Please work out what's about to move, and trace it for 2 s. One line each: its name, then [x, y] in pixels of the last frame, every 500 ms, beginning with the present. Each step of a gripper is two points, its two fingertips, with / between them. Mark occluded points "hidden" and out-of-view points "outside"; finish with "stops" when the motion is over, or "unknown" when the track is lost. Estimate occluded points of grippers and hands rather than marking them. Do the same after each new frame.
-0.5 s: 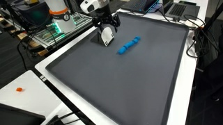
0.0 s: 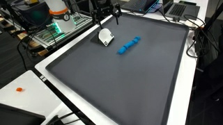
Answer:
gripper: [102, 29]/[117, 25] [105, 24]/[118, 17] [108, 22]/[119, 15] [111, 20]/[120, 13] [114, 17]/[122, 10]

